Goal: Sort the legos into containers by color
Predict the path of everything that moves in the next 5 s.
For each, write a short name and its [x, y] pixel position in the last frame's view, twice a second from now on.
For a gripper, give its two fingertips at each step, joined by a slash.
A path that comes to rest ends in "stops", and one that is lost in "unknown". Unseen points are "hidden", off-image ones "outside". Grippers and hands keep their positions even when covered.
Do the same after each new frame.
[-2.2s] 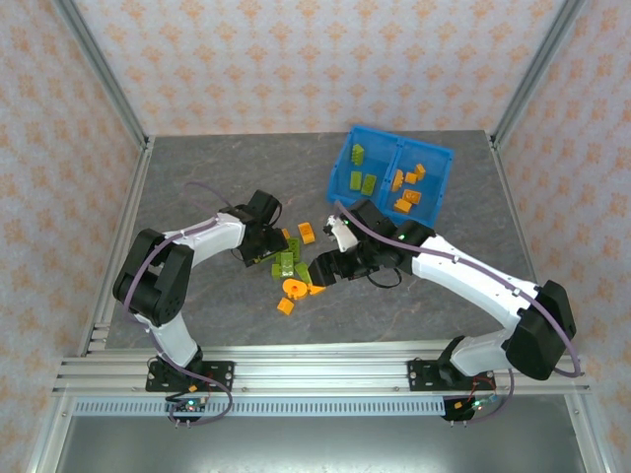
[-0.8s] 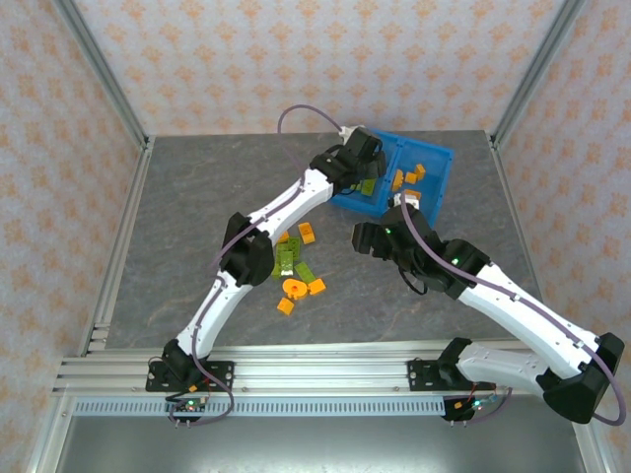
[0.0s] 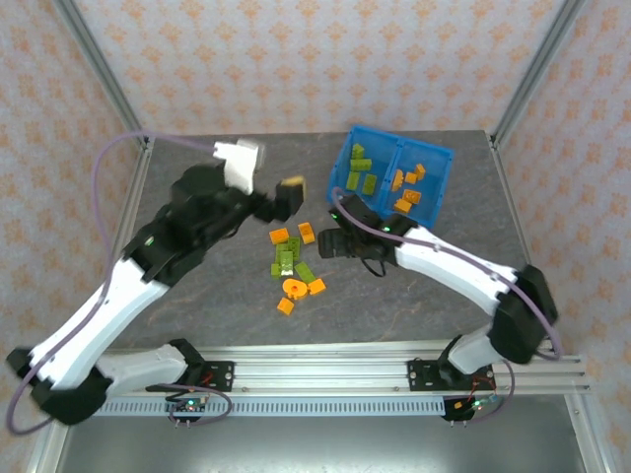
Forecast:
rectangular orange brick: [307, 233] [307, 233] hidden hidden hidden [409, 190] hidden [410, 190] stops
robot's left gripper: [263, 165]/[303, 179] [257, 266]/[270, 307] [260, 267]/[271, 308] [262, 265]/[274, 306] [263, 261]/[276, 302] [262, 258]/[276, 298] [239, 217]/[275, 231] [257, 229]/[290, 217] [261, 241]/[287, 231] [271, 239]/[284, 234] [365, 174]/[381, 172]
robot's right gripper: [327, 244]/[359, 241] [291, 225]/[315, 221] [300, 231]/[313, 229] [319, 215]/[329, 214] [418, 183]/[427, 187] [408, 179]/[422, 185] [388, 184]/[408, 192] [327, 249]/[352, 250] [325, 255]/[352, 255] [326, 255]/[355, 255] [382, 221]/[418, 228]

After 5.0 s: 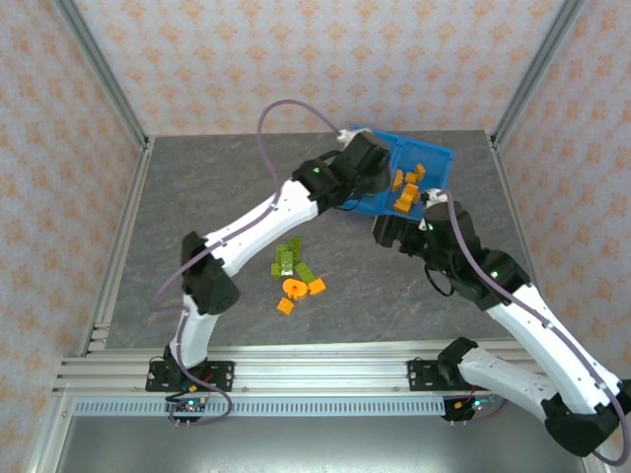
long green brick: [294, 248] hidden [294, 248] [294, 248] [294, 248] [294, 248] hidden hidden hidden [362, 178] [361, 178]
long green brick: [287, 263] hidden [287, 263] [287, 263] [287, 263] [287, 263] [290, 266] [307, 261] [321, 256] stops
orange studded brick: [410, 197] hidden hidden [426, 198] [426, 198] [426, 198] [426, 198] [426, 198] [426, 198] hidden hidden
robot's left gripper: [363, 175]/[380, 173] [402, 183]/[421, 185] [397, 174]/[432, 181] [288, 192]/[322, 223] [241, 266]/[258, 307] [242, 275]/[256, 315] [243, 275]/[257, 315] [247, 276]/[261, 317] [251, 264]/[269, 303] [244, 257]/[267, 294] [235, 223]/[272, 241]
robot's right gripper: [381, 221]/[417, 228] [409, 226]/[445, 238] [410, 229]/[447, 240] [355, 248]/[389, 248] [294, 267]/[322, 263] [280, 239]/[305, 241] [295, 244]/[308, 246] [315, 230]/[324, 232] [351, 160]/[361, 161] [354, 152]/[368, 155] [350, 167]/[372, 170]

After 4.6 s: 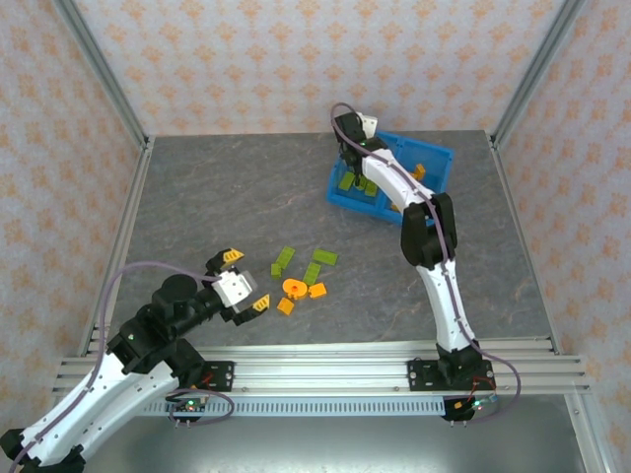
long green brick: [285, 257] [285, 257] [285, 257] [286, 256] [290, 251] hidden [362, 190] stops
long green brick: [324, 256] [324, 256] [324, 256] [324, 256] [324, 256] [324, 256] [324, 256] [324, 256] [324, 249] [324, 237] [323, 226]
robot's left gripper: [245, 257]/[267, 293] [242, 218]/[280, 231] [274, 241]/[298, 247] [282, 256]/[294, 259] [297, 229]/[307, 230] [359, 160]/[370, 163] [360, 162]/[380, 167] [275, 182]/[308, 214] [264, 283]/[268, 326] [269, 286]/[270, 328] [272, 276]/[277, 319]
robot's right gripper: [354, 150]/[368, 153] [345, 183]/[369, 186] [340, 256]/[365, 253] [338, 258]/[363, 256] [349, 237]/[377, 238] [365, 223]/[397, 228] [368, 224]/[400, 229] [341, 246]/[373, 244] [322, 263]/[344, 247] [325, 263]/[334, 255] [325, 238]/[333, 234]

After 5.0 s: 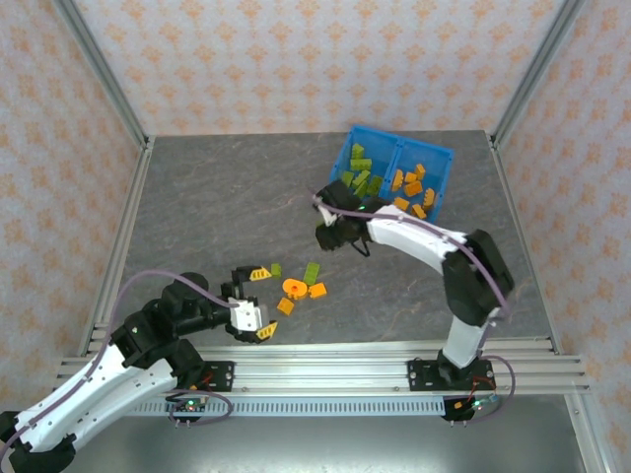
long green brick: [323, 226] hidden [348, 178] stops
small green brick: [276, 270] [276, 270] [276, 270] [276, 270] [276, 270] [276, 270] hidden hidden [369, 199] stops
robot's left gripper: [272, 277]/[277, 320] [254, 233]/[280, 265] [240, 230]/[272, 251] [243, 249]/[276, 248] [260, 267]/[283, 265] [280, 262]/[289, 261] [345, 168]/[353, 169] [359, 162]/[373, 164] [303, 175]/[325, 181] [241, 258]/[261, 300] [256, 283]/[262, 326]
robot's right gripper: [325, 240]/[333, 236] [357, 162]/[367, 163] [353, 158]/[367, 162] [320, 212]/[339, 212] [314, 266]/[331, 262] [318, 259]/[338, 256] [348, 235]/[374, 235] [357, 237]/[384, 237] [352, 247]/[379, 248] [304, 267]/[332, 268] [302, 275]/[321, 276]

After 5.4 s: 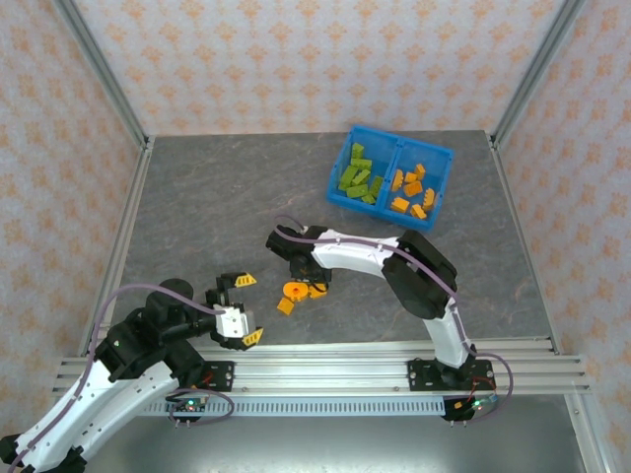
rounded orange piece with hole: [296, 291] [296, 291] [296, 291] [296, 291] [296, 291] hidden hidden hidden hidden hidden [413, 200]
robot's left gripper: [257, 283]/[262, 326] [254, 251]/[276, 289] [244, 233]/[278, 253] [244, 240]/[280, 252] [272, 276]/[308, 279] [285, 286]/[314, 287] [289, 289]/[313, 289] [300, 265]/[322, 265] [388, 193]/[409, 196] [403, 179]/[430, 185] [362, 176]/[395, 189]
robot's right gripper: [309, 274]/[317, 274] [341, 218]/[349, 220] [367, 159]/[375, 162] [362, 157]/[378, 162] [329, 243]/[352, 244] [336, 271]/[360, 271] [343, 265]/[367, 266] [365, 246]/[390, 251] [425, 237]/[449, 252] [432, 241]/[457, 256] [414, 242]/[441, 254]

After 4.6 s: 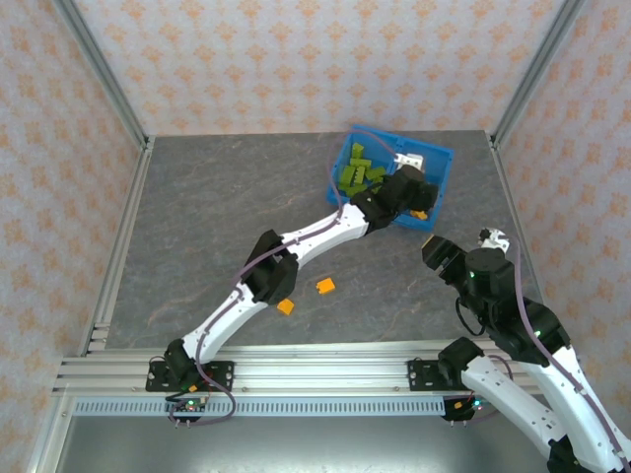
square orange brick: [325, 286] [325, 286] hidden hidden hidden hidden hidden hidden [417, 191] stops
robot's left gripper: [401, 180]/[429, 186] [346, 179]/[380, 198] [280, 262]/[294, 304] [270, 292]/[271, 335] [270, 294]/[270, 336] [270, 283]/[276, 326] [236, 255]/[269, 273] [253, 281]/[282, 287] [273, 303]/[294, 307] [280, 306]/[291, 309] [297, 287]/[306, 290]
robot's right gripper: [432, 240]/[457, 256] [397, 244]/[425, 254] [326, 291]/[354, 286] [316, 293]/[336, 286] [318, 288]/[330, 285] [397, 203]/[408, 207] [407, 175]/[424, 183] [379, 196]/[400, 204] [359, 270]/[379, 274] [360, 270]/[381, 274] [367, 261]/[389, 265]

